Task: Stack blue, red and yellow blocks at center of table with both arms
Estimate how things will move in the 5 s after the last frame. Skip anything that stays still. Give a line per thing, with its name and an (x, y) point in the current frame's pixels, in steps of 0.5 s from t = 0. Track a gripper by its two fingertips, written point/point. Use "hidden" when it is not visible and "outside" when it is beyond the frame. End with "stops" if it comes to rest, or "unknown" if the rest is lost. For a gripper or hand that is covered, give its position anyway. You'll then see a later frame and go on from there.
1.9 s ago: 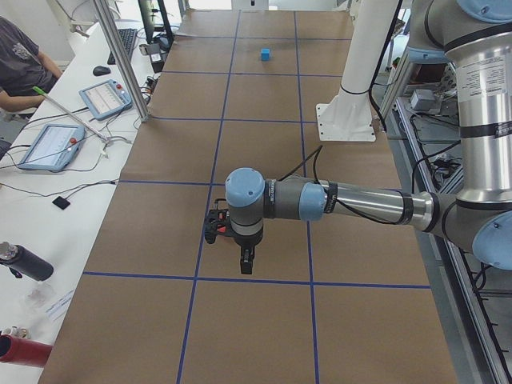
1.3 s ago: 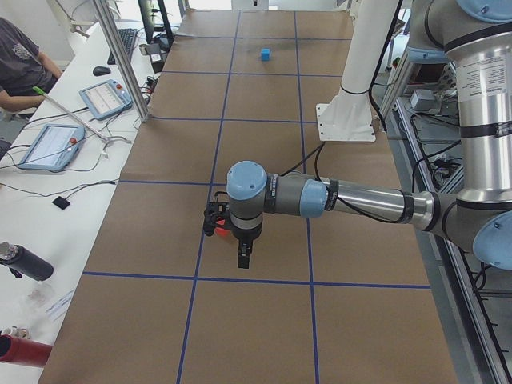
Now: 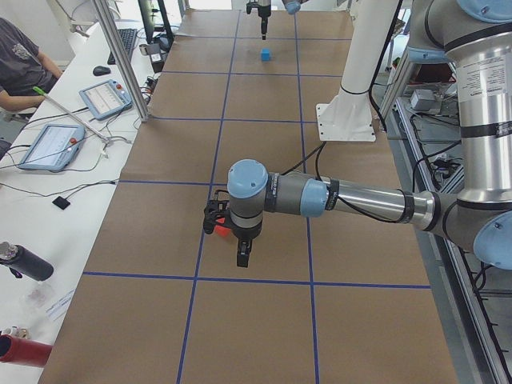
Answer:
blue block: (265, 54) (265, 54) (265, 54) (265, 54) (265, 54) (259, 67) (252, 81) (246, 94) (244, 102) (242, 110) (241, 113)
robot's right gripper: (264, 42)/(266, 35) (266, 53)/(267, 45) (266, 57)/(267, 50) (265, 59)/(266, 52) (265, 59)/(266, 54) (261, 57)/(261, 53) (251, 72)/(252, 67) (245, 98)/(246, 92) (242, 111)/(244, 105) (241, 114)/(242, 108) (240, 117)/(242, 111)

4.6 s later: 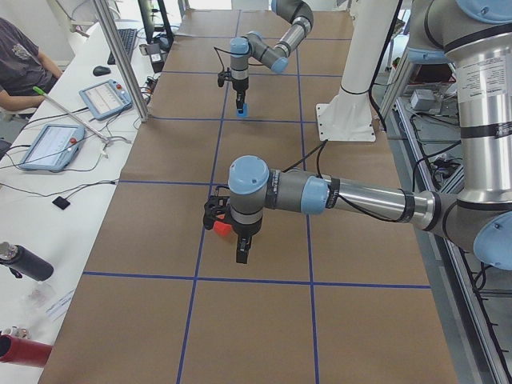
robot's left gripper: (243, 259)/(248, 232) (243, 260)/(248, 232) (243, 260)/(248, 232) (243, 259)/(248, 232) (241, 257)/(243, 230) (224, 241)/(232, 217) (217, 240)/(229, 219) (217, 234)/(229, 215) stops
robot's right gripper: (241, 114)/(242, 108) (240, 117)/(242, 111) (241, 120)/(242, 113) (241, 120)/(242, 113) (240, 120)/(242, 109) (239, 107)/(241, 97) (242, 98)/(244, 89) stops

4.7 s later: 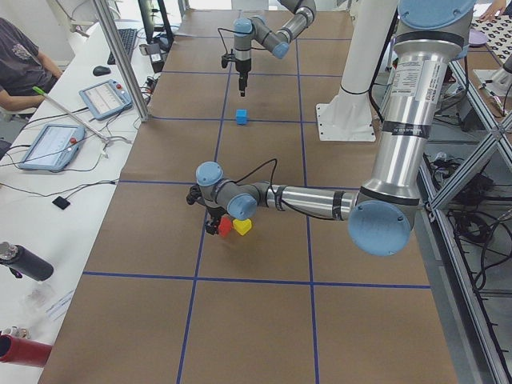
red block: (222, 227) (223, 219) (223, 195) (224, 145) (233, 123) (241, 104) stops
robot's left gripper: (217, 232)/(228, 215) (220, 230)/(227, 219) (218, 204)/(223, 193) (223, 153)/(225, 143) (239, 120)/(240, 112) (241, 110)/(241, 103) stops
robot's right gripper: (243, 98)/(245, 89) (243, 98)/(245, 89) (244, 94)/(246, 86) (244, 72)/(245, 65) (244, 50)/(243, 43) (244, 44)/(243, 37) stops

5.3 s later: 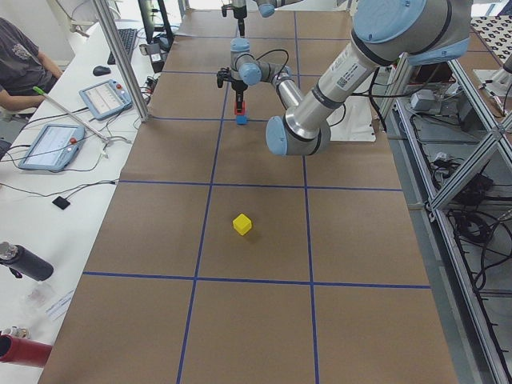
robot's left gripper: (239, 113)/(240, 106) (240, 113)/(241, 106) (240, 113)/(241, 106) (240, 113)/(241, 106) (240, 113)/(241, 101) (239, 112)/(241, 100) (241, 161)/(246, 146) (234, 228)/(247, 210) (234, 238)/(248, 221) (230, 229)/(245, 212) (228, 229)/(242, 212)

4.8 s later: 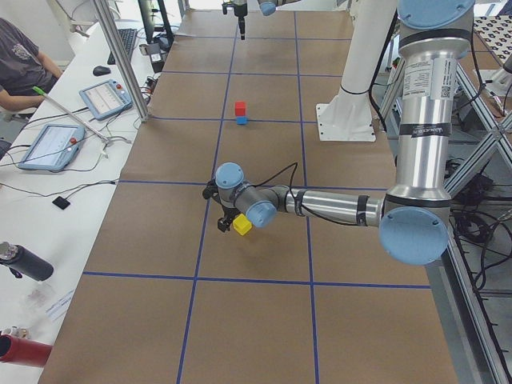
yellow block: (242, 224) (242, 224) (242, 224) (241, 219) (240, 203) (239, 172) (239, 122) (239, 99) stops
robot's left gripper: (228, 229)/(242, 212) (230, 229)/(244, 212) (233, 230)/(247, 214) (235, 232)/(248, 216) (237, 226)/(245, 216) (235, 166)/(240, 156) (242, 115)/(243, 106) (240, 101)/(240, 94) stops

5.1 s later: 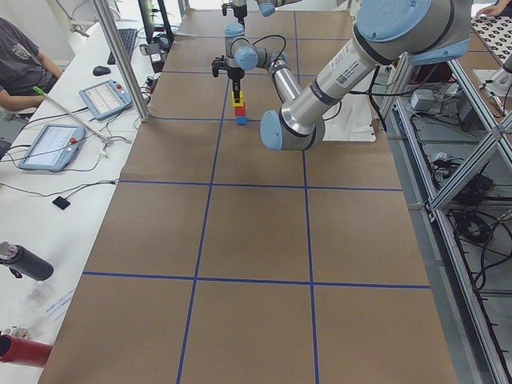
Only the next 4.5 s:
robot's left gripper: (237, 103)/(237, 97) (237, 104)/(237, 97) (237, 104)/(237, 97) (237, 103)/(237, 97) (238, 104)/(238, 97) (238, 104)/(238, 96) (238, 105)/(238, 93) (239, 103)/(239, 90) (244, 122)/(248, 108) (233, 171)/(242, 153)

